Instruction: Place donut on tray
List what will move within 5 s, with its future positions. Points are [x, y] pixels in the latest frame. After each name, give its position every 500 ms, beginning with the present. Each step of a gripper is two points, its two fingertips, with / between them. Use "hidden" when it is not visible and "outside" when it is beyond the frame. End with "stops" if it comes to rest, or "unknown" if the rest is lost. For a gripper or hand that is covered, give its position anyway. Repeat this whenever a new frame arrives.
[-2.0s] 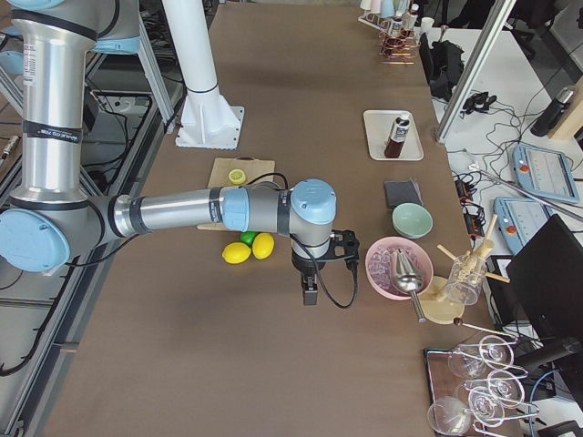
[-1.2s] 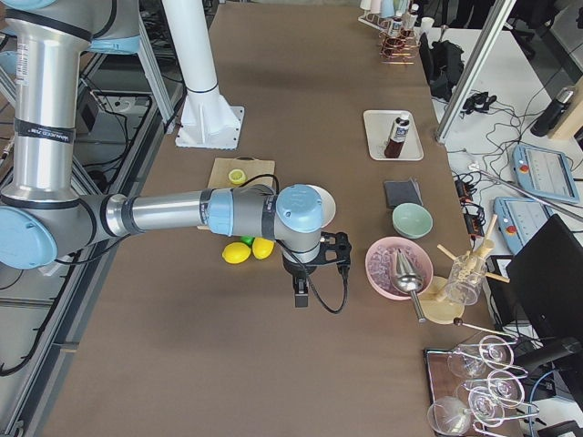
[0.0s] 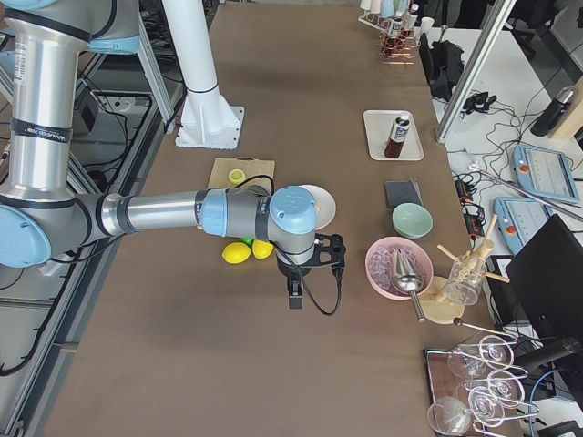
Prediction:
white plate: [311, 208] [311, 208] [311, 208] [311, 208] [311, 208] [311, 208] [311, 208] [311, 208] [313, 201] [315, 193] [319, 174]
robot's right gripper: [296, 269]/[296, 302] [295, 269]/[296, 302] [295, 269]/[296, 302] [294, 268]/[295, 301] [294, 255]/[296, 286] [303, 237]/[302, 262] [308, 222]/[307, 244] [313, 221]/[312, 240] [312, 225]/[311, 237] [313, 219]/[312, 220] [320, 185]/[320, 186]

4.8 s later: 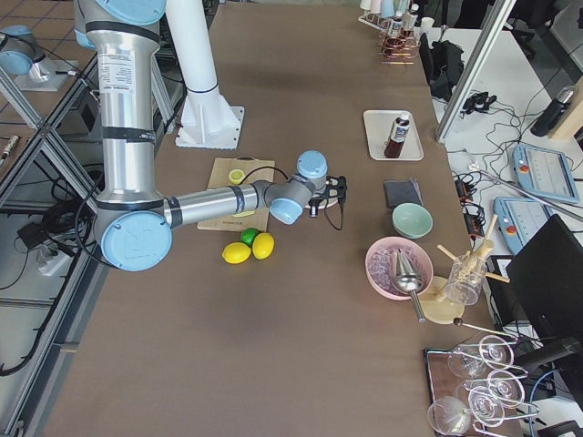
white plate: [317, 188] [321, 155] [326, 122] [328, 99] [324, 95] [321, 90] [320, 89] [320, 88] [320, 86] [337, 86] [357, 97]
golden donut: hidden hidden hidden [325, 101] [322, 96] [318, 92] [317, 91] [317, 90] [316, 88] [333, 87] [353, 99]
robot's left gripper: outside outside [331, 4]/[327, 8] [328, 44]/[325, 49] [317, 65]/[315, 70] [311, 71]/[310, 75] [310, 75]/[310, 77] [310, 76]/[310, 76] [312, 75]/[312, 75] [339, 75]/[339, 75] [367, 86]/[368, 86]
robot's right gripper: [317, 199]/[317, 200] [321, 163]/[320, 164] [319, 129]/[319, 130] [318, 113]/[318, 114] [314, 108]/[314, 110] [311, 106]/[311, 107] [307, 103]/[307, 104] [305, 99]/[305, 100] [308, 91]/[305, 102] [311, 95]/[302, 116] [309, 128]/[304, 150]

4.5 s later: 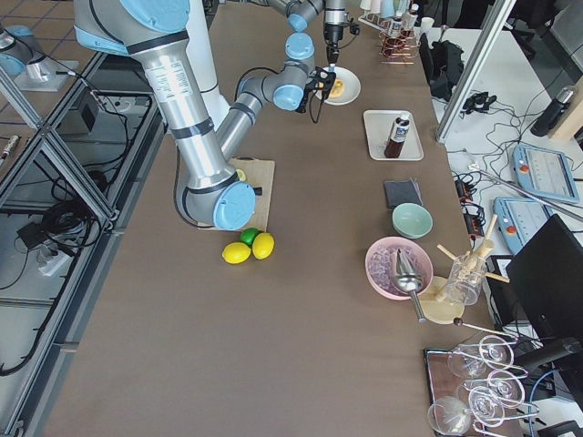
white plate: [338, 86] [359, 98] [380, 110] [393, 119] [391, 121] stops
golden donut: [334, 87] [355, 100] [375, 112] [389, 121] [387, 123] stops
robot's left gripper: [341, 75]/[341, 75] [369, 87]/[369, 87] [379, 101]/[379, 101] [377, 111]/[377, 111] [375, 113]/[376, 114] [371, 112]/[378, 113] [358, 79]/[368, 82] [338, 38]/[344, 38] [323, 7]/[319, 11] outside outside
robot's right gripper: [310, 97]/[302, 117] [309, 130]/[304, 152] [301, 166]/[300, 191] [299, 182]/[298, 209] [297, 188]/[296, 214] [298, 189]/[297, 215] [298, 191]/[297, 217] [305, 216]/[304, 244] [306, 250]/[306, 281] [299, 275]/[301, 307] [294, 282]/[295, 314]

